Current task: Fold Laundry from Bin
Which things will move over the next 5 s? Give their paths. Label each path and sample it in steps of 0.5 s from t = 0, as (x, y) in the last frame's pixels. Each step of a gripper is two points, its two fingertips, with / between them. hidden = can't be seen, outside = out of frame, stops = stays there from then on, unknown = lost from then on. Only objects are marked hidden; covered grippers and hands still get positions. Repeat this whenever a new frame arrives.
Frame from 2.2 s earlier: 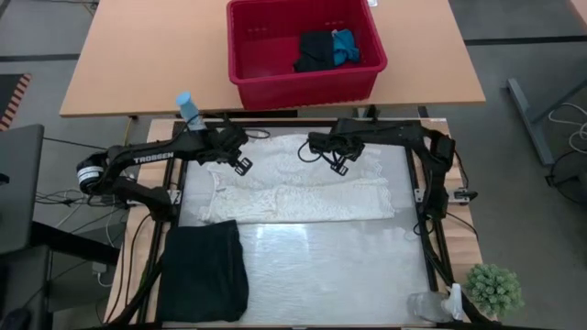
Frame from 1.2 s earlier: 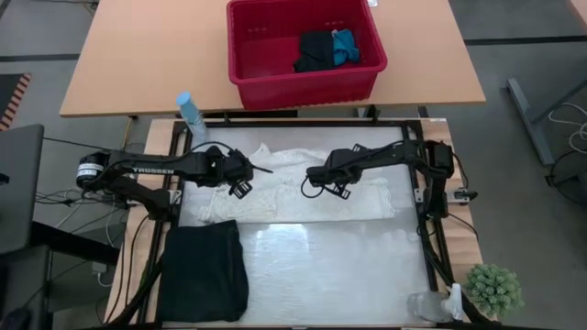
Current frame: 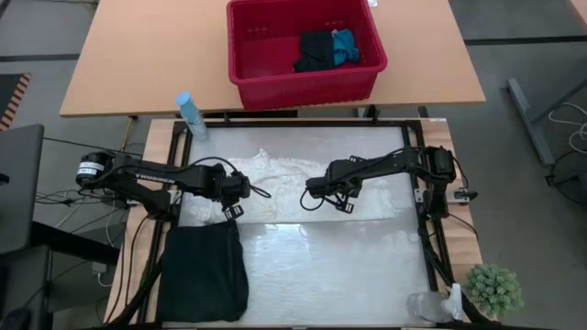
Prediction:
robot's left gripper: (234, 191)/(236, 197) (250, 167)/(256, 176) (262, 150)/(267, 158) (270, 152)/(274, 160) (269, 149)/(273, 157) (268, 148)/(272, 156) (268, 148)/(272, 156) (268, 148)/(271, 156) (268, 148)/(271, 157) (267, 149)/(270, 158) (262, 151)/(265, 161)
robot's right gripper: (357, 185)/(358, 182) (352, 186)/(355, 177) (367, 190)/(369, 180) (371, 190)/(372, 181) (371, 184)/(372, 178) (377, 174)/(377, 173) (376, 185)/(377, 171) (375, 185)/(375, 172) (376, 182)/(376, 179) (379, 158)/(379, 158) (383, 157)/(383, 157)

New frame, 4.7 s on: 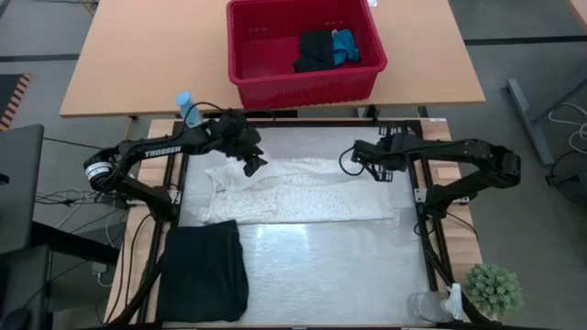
robot's left gripper: (264, 153)/(268, 161) (264, 148)/(266, 159) (271, 151)/(270, 162) (269, 153)/(267, 163) (265, 157)/(265, 157) (265, 158)/(265, 158) (263, 182)/(263, 182) (270, 191)/(270, 191) (267, 190)/(267, 191) (263, 188)/(262, 192) (238, 155)/(244, 162)
robot's right gripper: (384, 149)/(384, 149) (384, 161)/(384, 160) (383, 165)/(383, 165) (383, 165)/(383, 165) (384, 164)/(384, 163) (390, 155)/(390, 155) (388, 163)/(388, 163) (387, 174)/(387, 173) (384, 187)/(384, 181) (352, 180)/(353, 174) (347, 186)/(349, 180)

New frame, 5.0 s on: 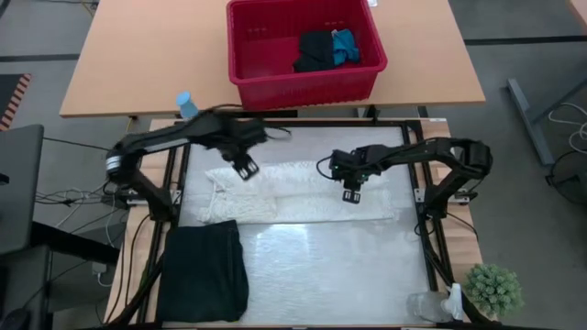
robot's left gripper: (238, 155)/(244, 162) (208, 176)/(217, 174) (218, 187)/(224, 182) (219, 186)/(225, 180) (226, 181)/(226, 181) (218, 181)/(218, 181) (215, 180)/(215, 180) (214, 183)/(214, 183) (213, 182)/(219, 184) (223, 160)/(232, 164) (239, 168)/(245, 175)

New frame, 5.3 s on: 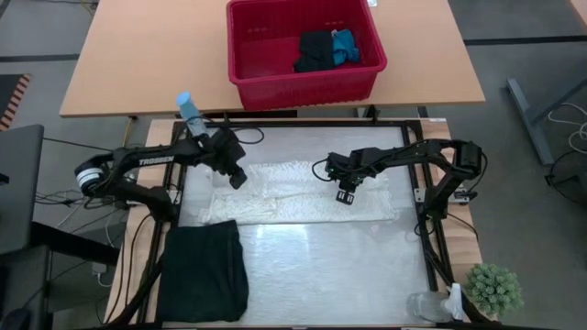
white lace garment: (301, 193) (301, 193) (300, 192) (300, 193) (300, 193) (297, 194) (296, 194) (303, 188) (308, 184) stops
robot's left gripper: (243, 169)/(247, 176) (245, 173)/(245, 174) (236, 165)/(236, 165) (230, 178)/(230, 178) (227, 181)/(228, 182) (221, 172)/(227, 175) (223, 171)/(229, 175) (224, 169)/(230, 174) (239, 170)/(244, 175) (246, 171)/(251, 173) (235, 166)/(240, 168)
robot's right gripper: (346, 190)/(347, 185) (345, 190)/(347, 185) (345, 190)/(347, 185) (346, 190)/(347, 185) (345, 190)/(347, 185) (336, 187)/(338, 181) (337, 171)/(339, 168) (346, 164)/(346, 164) (354, 154)/(354, 154) (316, 151)/(319, 148) (280, 172)/(284, 164)

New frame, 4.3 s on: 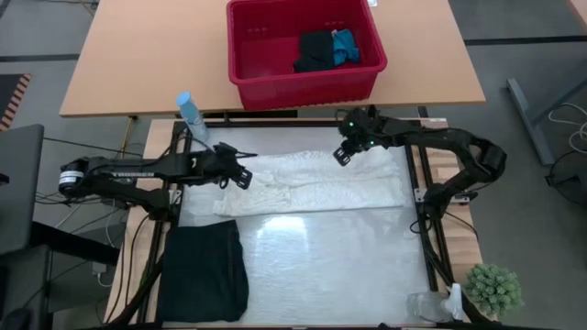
robot's left gripper: (240, 164)/(246, 168) (240, 167)/(244, 170) (234, 168)/(239, 171) (234, 168)/(239, 171) (246, 184)/(251, 189) (246, 185)/(251, 190) (245, 192)/(250, 197) (243, 193)/(248, 197) (243, 193)/(248, 198) (244, 193)/(249, 197) (247, 189)/(252, 193)
robot's right gripper: (340, 149)/(341, 148) (290, 163)/(294, 154) (274, 175)/(279, 167) (277, 173)/(277, 173) (278, 170)/(278, 170) (278, 171)/(278, 171) (279, 165)/(279, 165) (287, 170)/(288, 168) (284, 151)/(288, 145) (279, 173)/(279, 168) (282, 182)/(283, 178)

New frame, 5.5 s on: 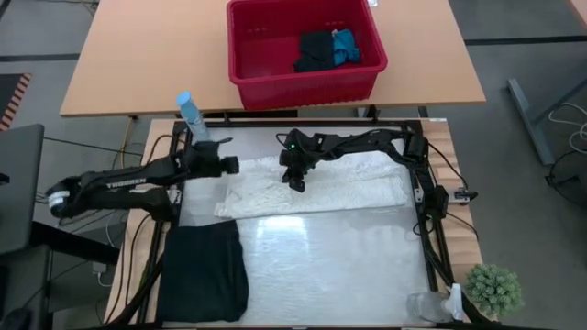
robot's left gripper: (235, 164)/(240, 163) (241, 172)/(245, 171) (247, 174)/(251, 171) (249, 166)/(253, 163) (251, 166)/(251, 166) (259, 160)/(259, 160) (244, 171)/(244, 171) (249, 163)/(249, 163) (247, 169)/(251, 170) (253, 175)/(254, 176) (255, 188)/(255, 188)

